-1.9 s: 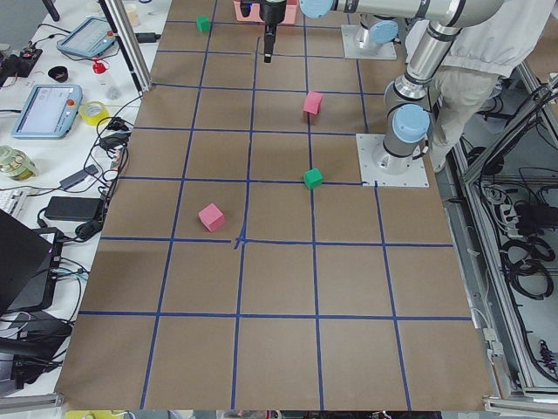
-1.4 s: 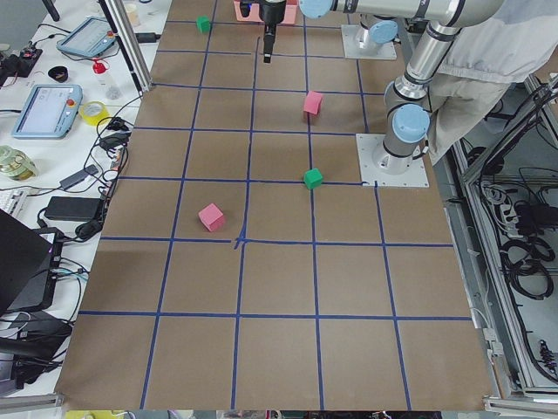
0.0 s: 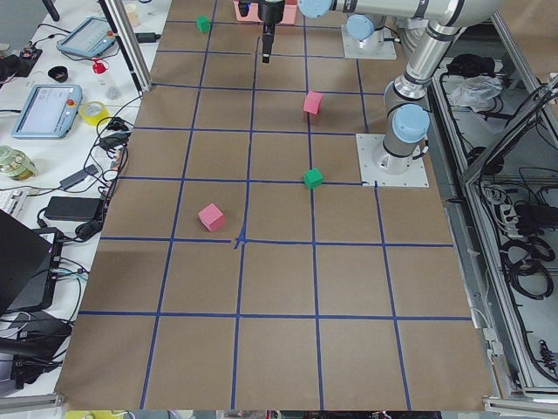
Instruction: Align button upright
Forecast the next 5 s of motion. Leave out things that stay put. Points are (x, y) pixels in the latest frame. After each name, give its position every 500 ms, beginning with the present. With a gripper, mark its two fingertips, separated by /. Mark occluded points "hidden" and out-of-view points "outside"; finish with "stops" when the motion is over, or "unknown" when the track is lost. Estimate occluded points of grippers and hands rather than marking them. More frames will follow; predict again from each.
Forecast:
robot's right gripper: outside outside outside outside (262, 3)/outside (264, 6)/outside (266, 9)/(269, 1) stops

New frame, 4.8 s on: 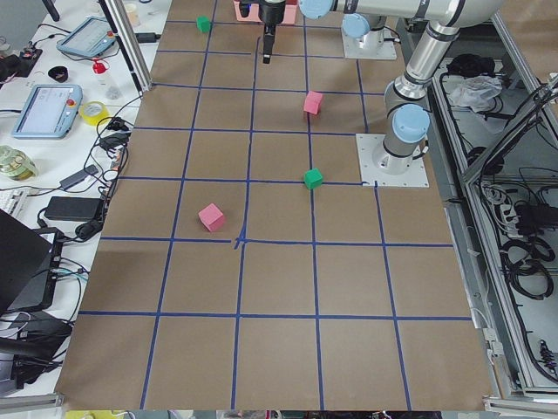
yellow-capped black push button: hidden hidden hidden hidden hidden hidden hidden hidden hidden (256, 69) (259, 83)
robot's right gripper: (266, 10)/(269, 1) (268, 12)/(270, 4) (268, 12)/(270, 4) (269, 11)/(270, 7) (267, 0)/outside outside outside (244, 11)/(244, 6) (248, 47)/(249, 42) (255, 74)/(257, 69) (256, 87)/(257, 81)

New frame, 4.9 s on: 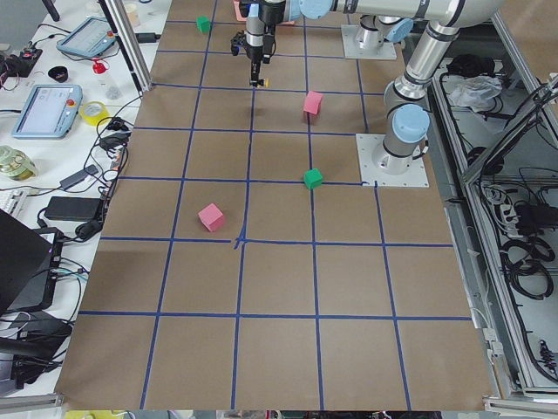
robot's right gripper: (256, 87)/(258, 81) (257, 91)/(258, 85) (258, 92)/(259, 87) (259, 93)/(260, 87) (260, 93)/(261, 87) (261, 93)/(262, 87) (262, 94)/(263, 88) (263, 94)/(263, 88) (263, 94)/(264, 88) (261, 90)/(262, 83) (255, 61)/(257, 49)

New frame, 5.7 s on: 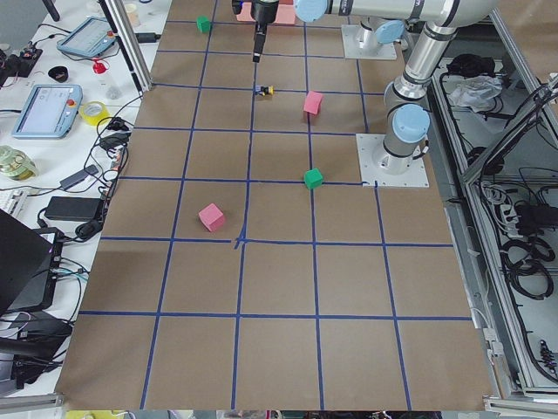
yellow-capped black push button: (264, 91) (264, 91) (264, 91) (264, 91) (264, 91) (264, 91) (263, 90) (258, 88) (253, 86) (252, 81) (252, 76)
robot's left gripper: (255, 63)/(257, 48) (253, 75)/(254, 59) (254, 81)/(254, 65) (263, 82)/(261, 66) (266, 86)/(264, 71) (265, 95)/(264, 81) (268, 98)/(268, 84) (268, 96)/(268, 90) (260, 91)/(259, 85) (254, 87)/(252, 80) (260, 75)/(254, 69)
robot's right gripper: (267, 7)/outside outside outside outside stops

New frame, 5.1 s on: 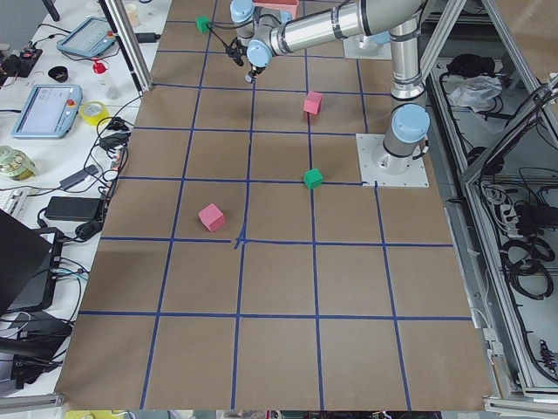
robot's left gripper: (260, 74)/(254, 68) (255, 74)/(248, 69) (254, 77)/(247, 73) (258, 80)/(251, 76) (260, 79)/(253, 75) (260, 71)/(244, 60) (255, 45)/(240, 29) (269, 36)/(260, 16) (272, 49)/(272, 33) (266, 54)/(267, 39) (263, 58)/(263, 43)

